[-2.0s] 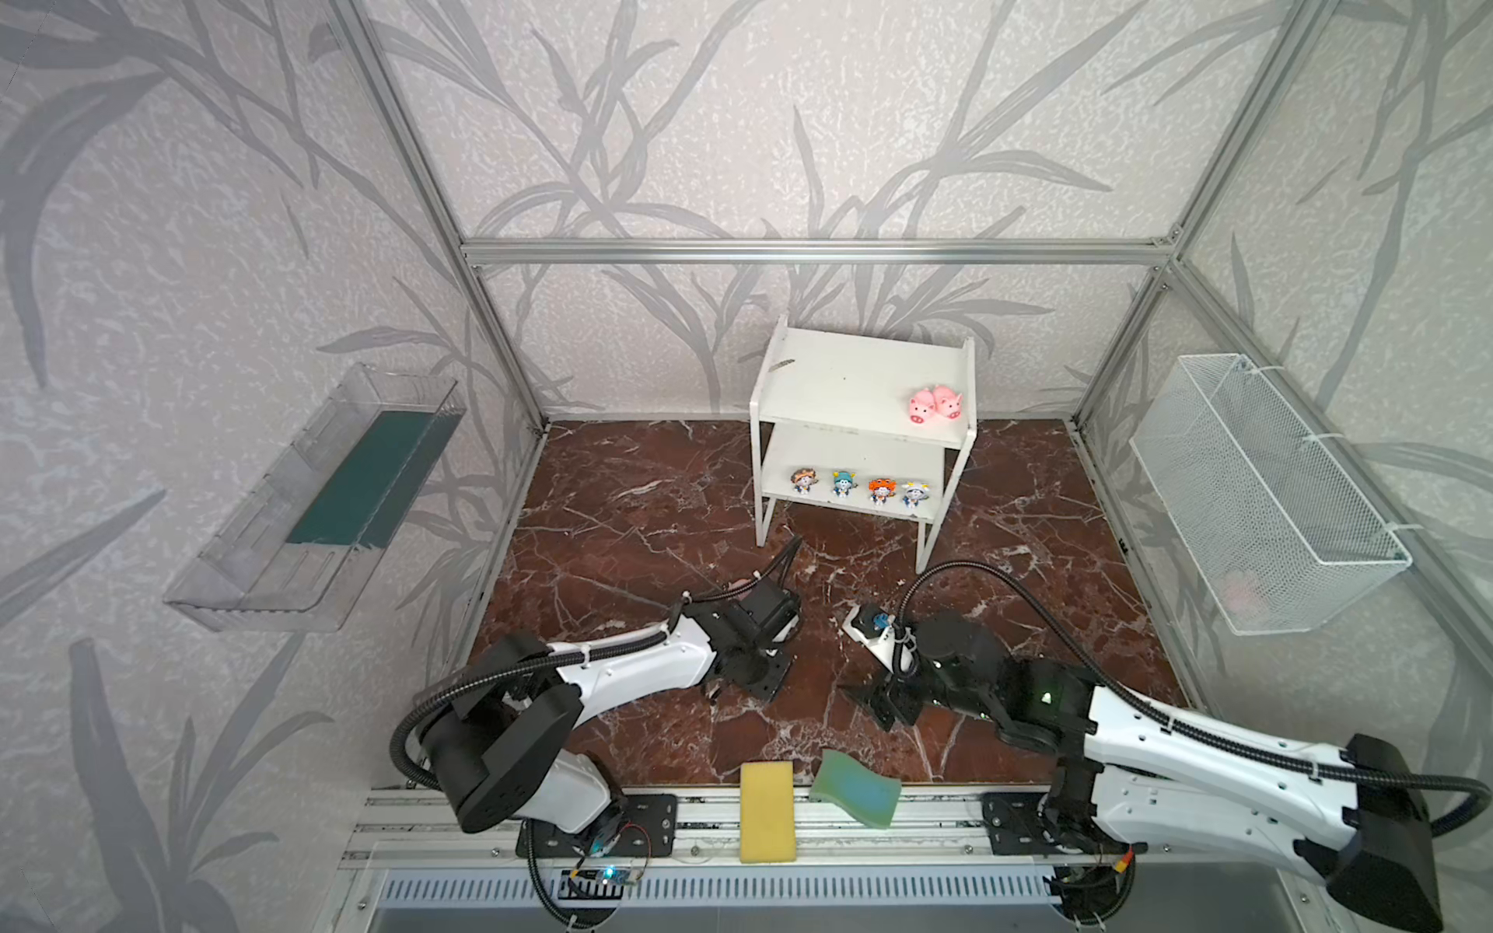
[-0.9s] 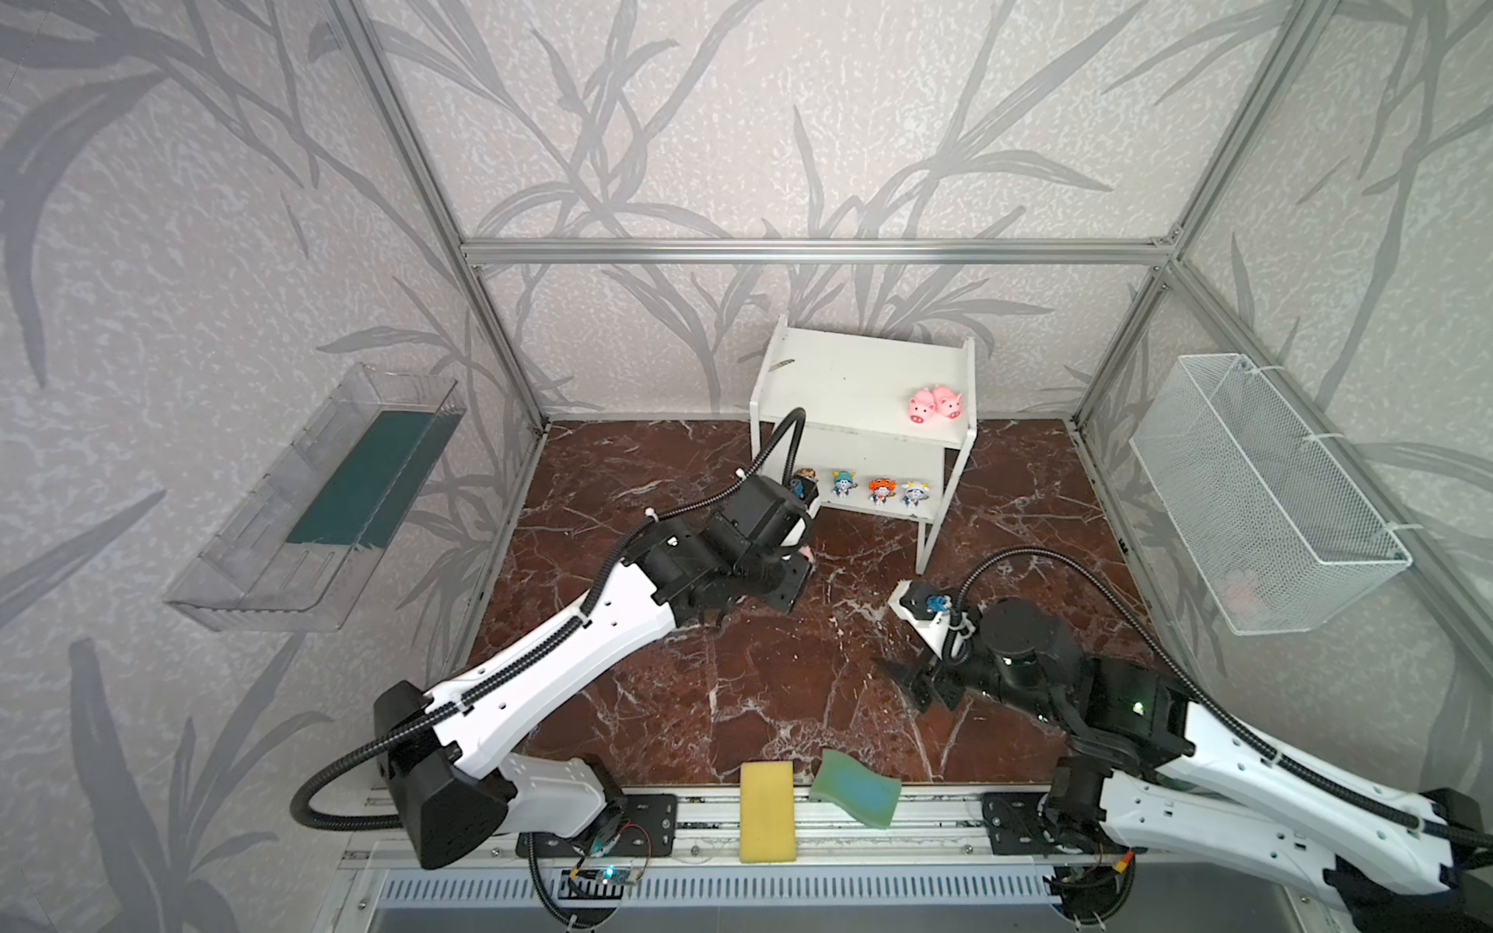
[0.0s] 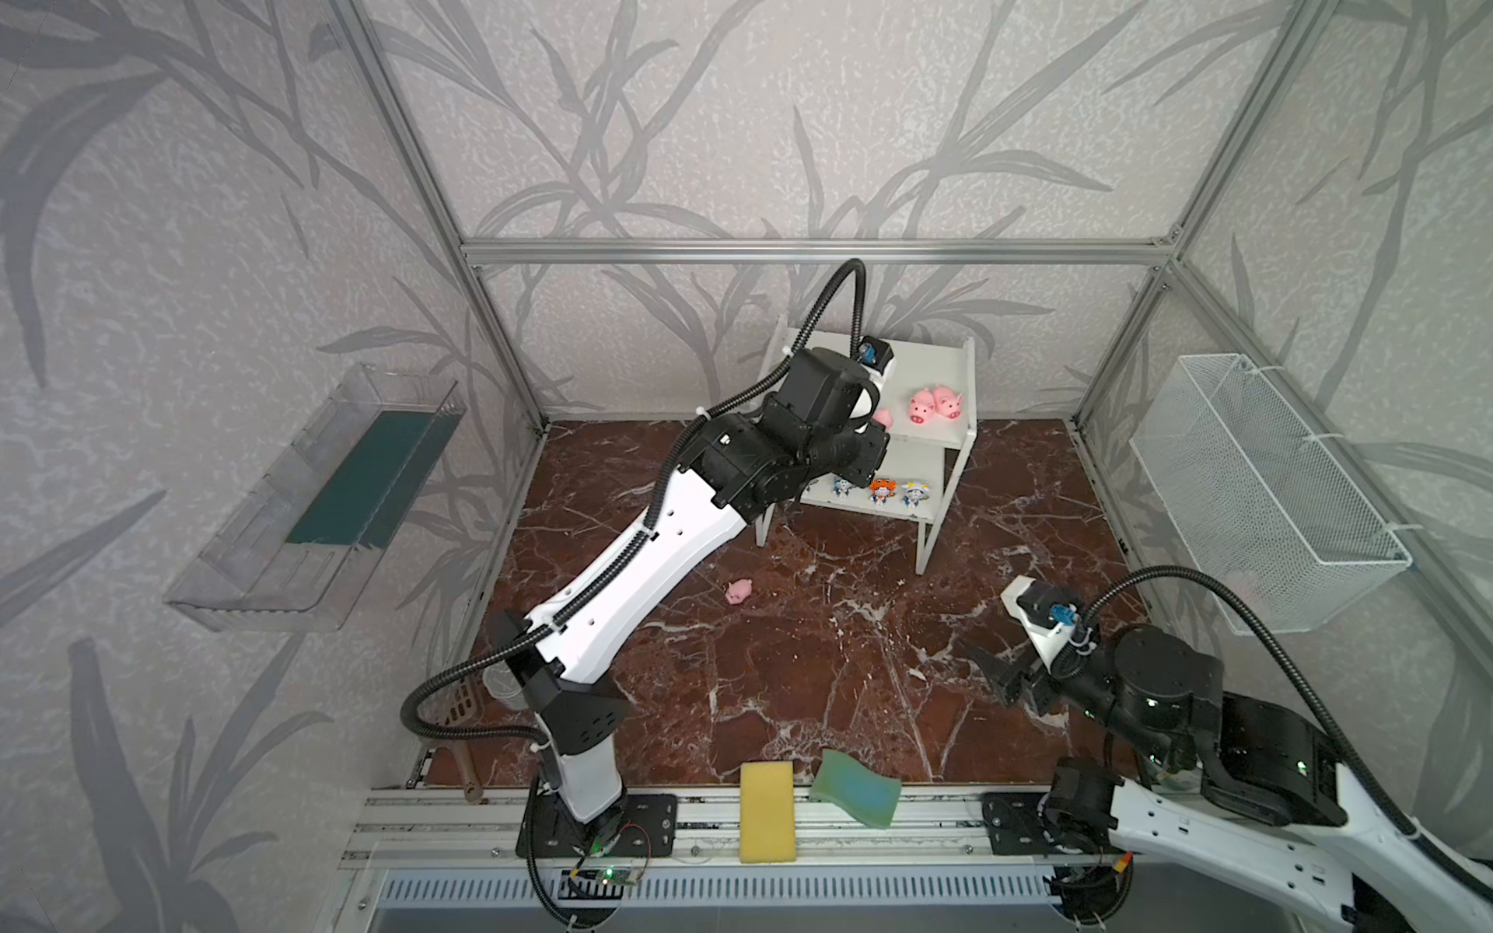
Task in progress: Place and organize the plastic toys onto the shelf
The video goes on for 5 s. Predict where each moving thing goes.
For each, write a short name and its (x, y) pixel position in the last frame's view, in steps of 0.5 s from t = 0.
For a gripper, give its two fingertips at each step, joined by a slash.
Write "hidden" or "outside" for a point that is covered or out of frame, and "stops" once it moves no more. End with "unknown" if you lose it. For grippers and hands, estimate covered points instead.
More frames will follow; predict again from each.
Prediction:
left gripper: (868, 418)/(887, 432) (889, 401)/(910, 415) (882, 397)/(905, 411) (874, 394)/(898, 408) (867, 393)/(896, 407) (855, 386)/(889, 400) (837, 378)/(871, 391) (832, 377)/(864, 389) stops

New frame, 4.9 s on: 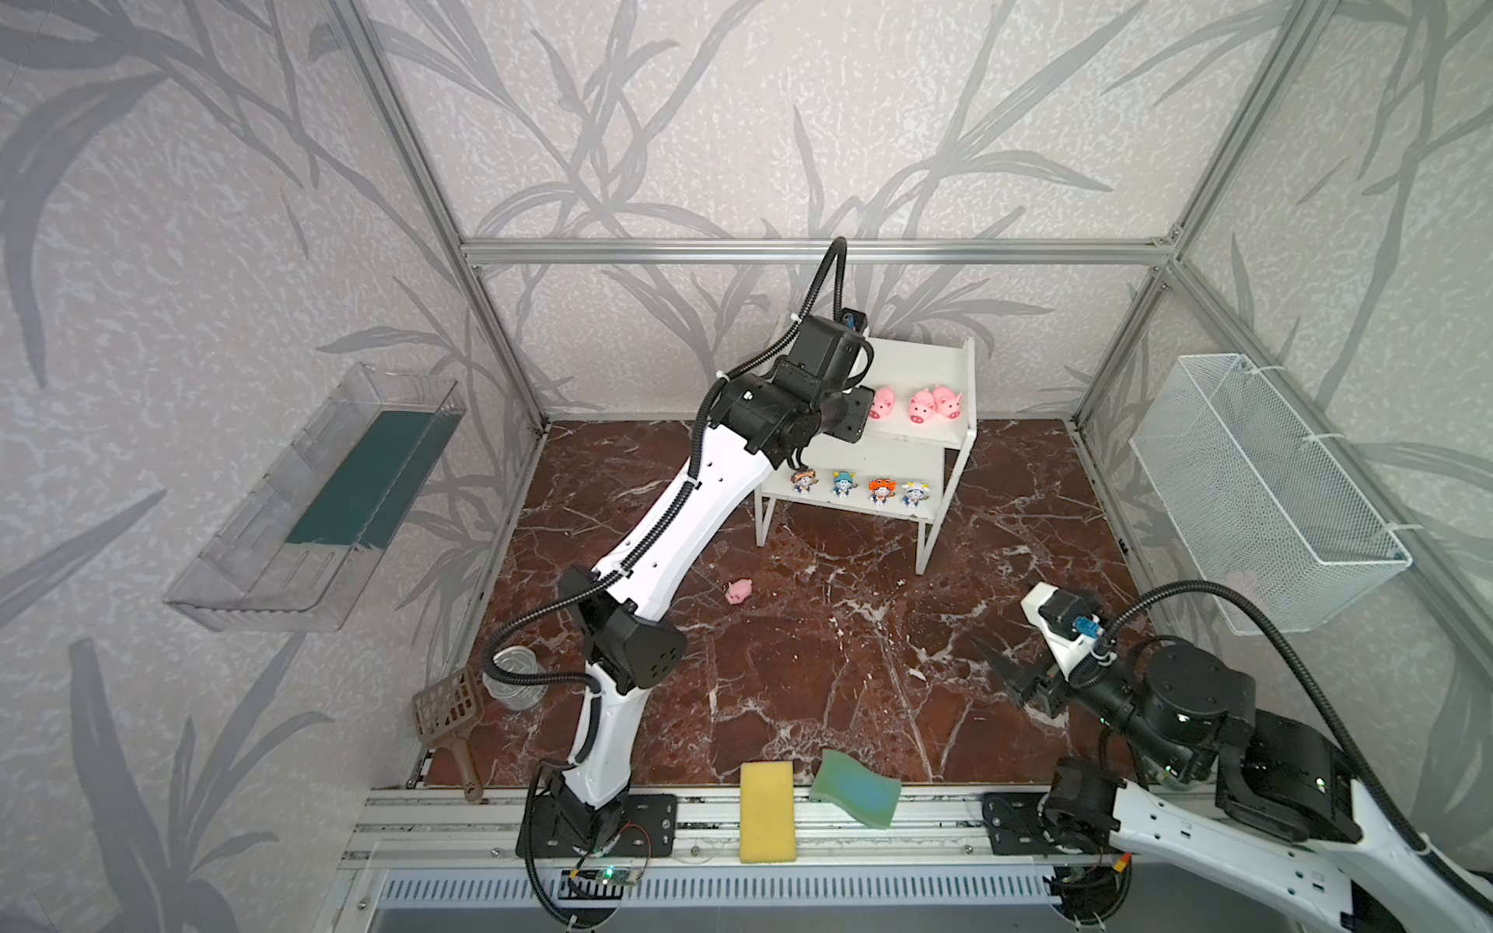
left gripper: (842, 385)/(870, 397) (795, 394)/(826, 406) (719, 541)/(749, 550) (730, 579)/(764, 594) (736, 586)/(773, 604) (739, 581)/(776, 602) (739, 584)/(775, 606) (742, 585)/(770, 604) stops
right gripper: (987, 660)/(1008, 648) (977, 658)/(1001, 646) (924, 655)/(947, 641) (896, 650)/(922, 636) (887, 648)/(915, 634) stops

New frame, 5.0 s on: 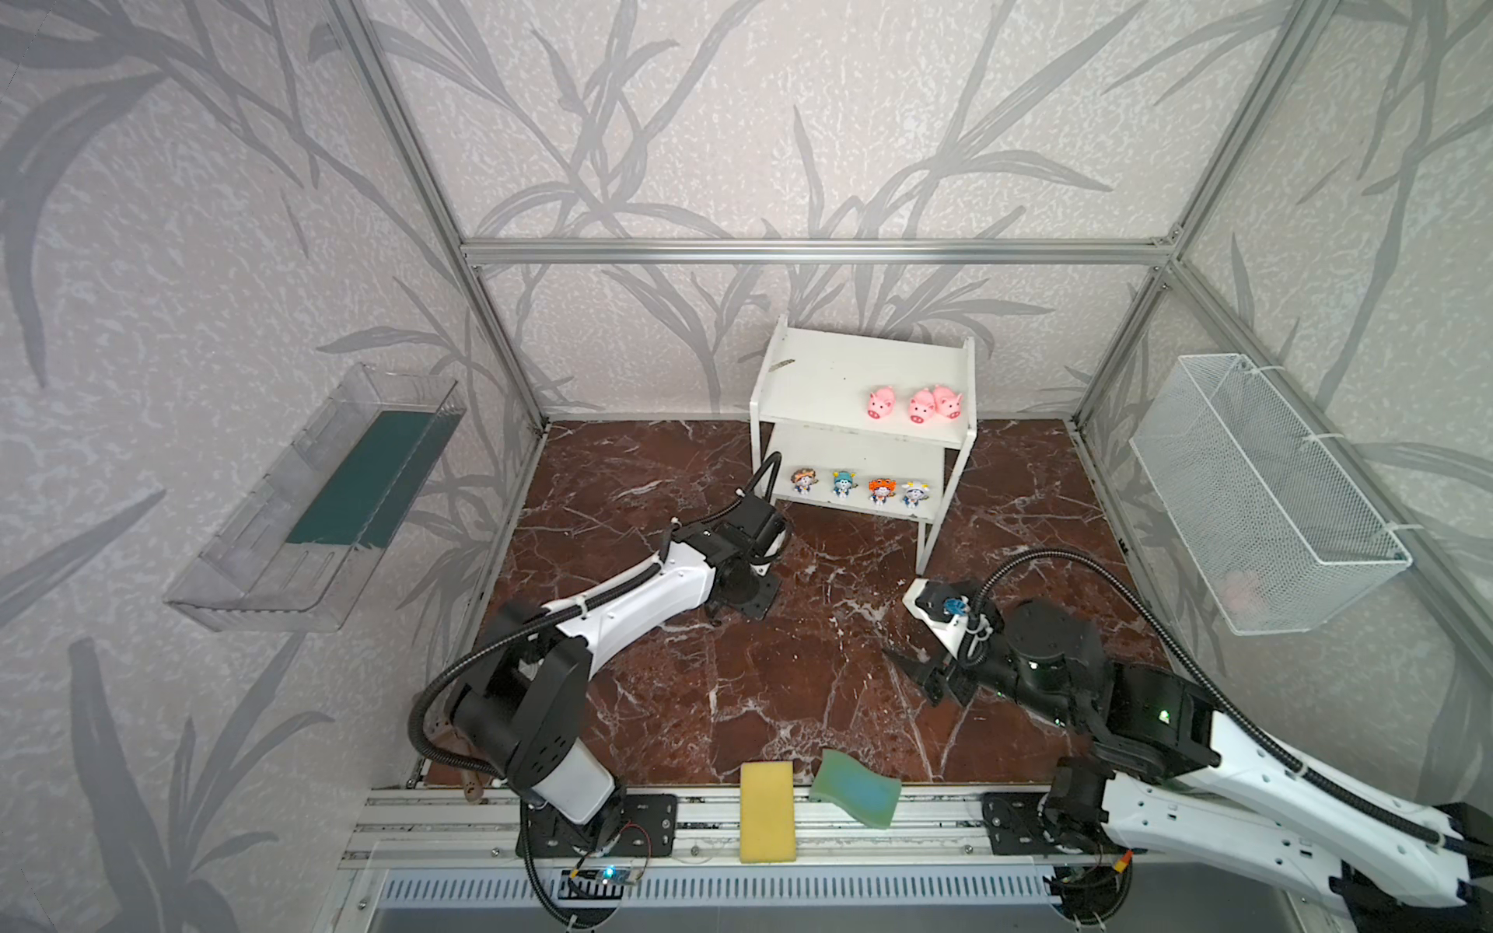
pink toy pig: hidden (772, 520) (798, 455) hidden hidden hidden hidden hidden hidden (824, 394) (824, 394)
left gripper: (749, 581)/(768, 595) (759, 526)/(777, 542) (784, 450)/(802, 466) (817, 404)/(837, 420) (824, 397)/(844, 411) (816, 389)/(838, 404) (811, 390)/(837, 406) (796, 404)/(824, 420) (780, 418)/(811, 434) (752, 441)/(785, 456) (673, 502)/(712, 511)
right gripper: (882, 651)/(910, 637) (886, 653)/(914, 639) (900, 653)/(928, 641) (912, 658)/(940, 644) (914, 658)/(942, 644) (914, 658)/(942, 644) (915, 656)/(943, 642) (916, 647)/(943, 634) (918, 637)/(944, 625) (925, 623)/(952, 612) (955, 588)/(985, 582)

